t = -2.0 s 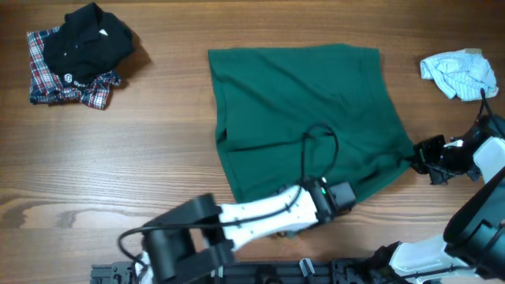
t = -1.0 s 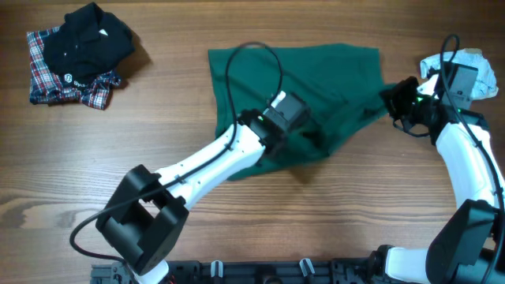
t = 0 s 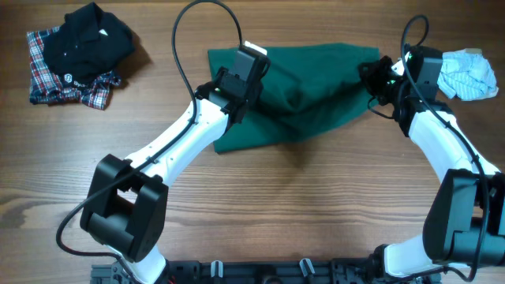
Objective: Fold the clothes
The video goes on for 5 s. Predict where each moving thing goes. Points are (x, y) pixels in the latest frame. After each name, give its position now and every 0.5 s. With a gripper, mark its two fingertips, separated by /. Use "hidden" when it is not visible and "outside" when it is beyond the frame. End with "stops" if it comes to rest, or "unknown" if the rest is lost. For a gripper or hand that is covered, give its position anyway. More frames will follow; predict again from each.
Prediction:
robot's left gripper: (238, 78)/(238, 78) (224, 70)/(229, 72) (223, 71)/(229, 74) (221, 78)/(236, 83) (249, 112)/(250, 112) (222, 106)/(222, 106) (228, 87)/(228, 87) (235, 72)/(235, 72) (225, 74)/(228, 74) (218, 70)/(226, 69) (239, 85)/(245, 85)
robot's right gripper: (361, 66)/(361, 67) (359, 61)/(360, 63) (353, 57)/(360, 68) (353, 47)/(375, 68) (352, 58)/(356, 60) (326, 67)/(328, 68) (325, 73)/(328, 74) (323, 74)/(326, 76) (309, 60)/(316, 61) (277, 69)/(279, 69) (268, 80)/(271, 80)

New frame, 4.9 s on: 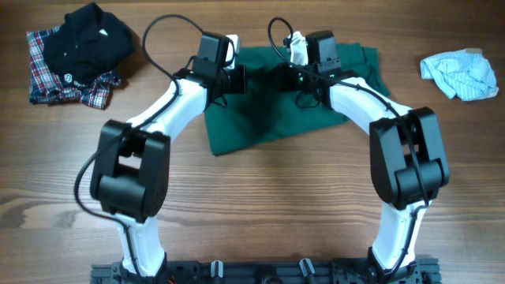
green garment: (291, 95) (291, 94) (293, 90) (295, 89) (297, 89) (297, 89) (301, 89) (307, 88) (316, 88) stops
robot's left gripper: (239, 77)/(246, 77) (243, 79)/(250, 79) (234, 72)/(245, 72) (210, 68)/(222, 67) (227, 70)/(247, 72) (243, 109)/(247, 110) (243, 116)/(247, 116) (223, 107)/(231, 107) (207, 90)/(235, 90) (201, 89)/(236, 87) (203, 89)/(237, 86)
robot's right gripper: (268, 76)/(270, 76) (273, 75)/(278, 75) (297, 65)/(305, 67) (321, 62)/(347, 67) (331, 55)/(344, 56) (349, 80)/(352, 80) (366, 89)/(370, 90) (368, 92)/(381, 97) (361, 73)/(394, 87) (392, 70)/(426, 89) (394, 97)/(426, 118)

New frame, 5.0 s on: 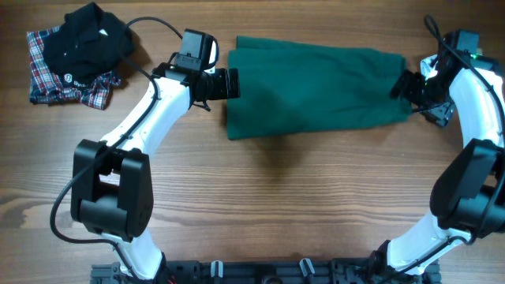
robot's left gripper: (203, 89)/(237, 86) (203, 88)/(238, 85) (208, 87)/(242, 84) (214, 89)/(247, 85) (215, 89)/(247, 85) (215, 89)/(247, 85) (215, 90)/(247, 86) (216, 90)/(248, 86) (221, 91)/(252, 87) (223, 92)/(254, 88) (225, 92)/(255, 85)
robot's right gripper: (394, 97)/(426, 118) (390, 103)/(420, 125) (385, 96)/(414, 119) (384, 95)/(413, 118) (378, 94)/(405, 116) (378, 93)/(406, 114) (393, 84)/(429, 95) (410, 74)/(442, 83) (399, 75)/(427, 83) stops

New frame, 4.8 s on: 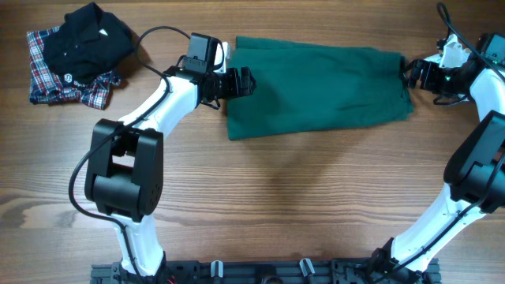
green garment: (316, 88) (316, 88) (316, 88) (315, 88) (302, 87) (266, 87) (267, 87) (284, 87) (286, 89) stops
robot's left gripper: (225, 89)/(255, 85) (225, 96)/(253, 87) (236, 95)/(262, 86) (254, 100)/(255, 100) (234, 97)/(234, 97) (199, 97)/(200, 97) (214, 81)/(214, 81) (255, 86)/(255, 86) (270, 89)/(272, 89) (266, 92)/(292, 93) (209, 89)/(243, 81)
robot's right gripper: (400, 74)/(428, 81) (396, 74)/(424, 81) (396, 75)/(424, 82) (395, 76)/(423, 85) (394, 79)/(422, 88) stops

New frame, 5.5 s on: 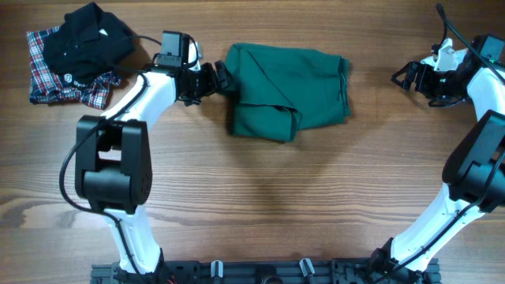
robot's left gripper: (206, 92)/(233, 79) (211, 89)/(237, 77) (224, 88)/(248, 80) (240, 93)/(261, 87) (243, 89)/(255, 85) (233, 86)/(245, 82) (239, 84)/(240, 83) (246, 75)/(246, 75) (283, 66)/(283, 66) (270, 38)/(282, 39) (244, 56)/(264, 55)

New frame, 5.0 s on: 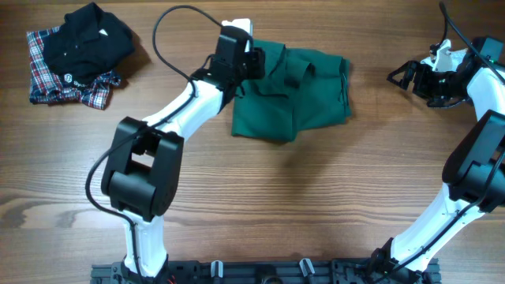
robot's left gripper: (244, 56)/(264, 55) (249, 68)/(273, 68) (276, 74)/(283, 74) (287, 55)/(290, 55) (272, 55)/(299, 56) (244, 69)/(271, 66) (247, 89)/(278, 84) (246, 89)/(278, 84) (244, 88)/(276, 83) (243, 89)/(275, 84) (226, 89)/(257, 81)
robot's right gripper: (389, 77)/(413, 89) (377, 75)/(401, 86) (377, 75)/(401, 86) (377, 75)/(401, 85) (376, 80)/(400, 91) (376, 81)/(401, 93) (339, 86)/(365, 89) (326, 92)/(354, 93) (315, 92)/(342, 93) (321, 95)/(325, 95) (333, 95)/(334, 96)

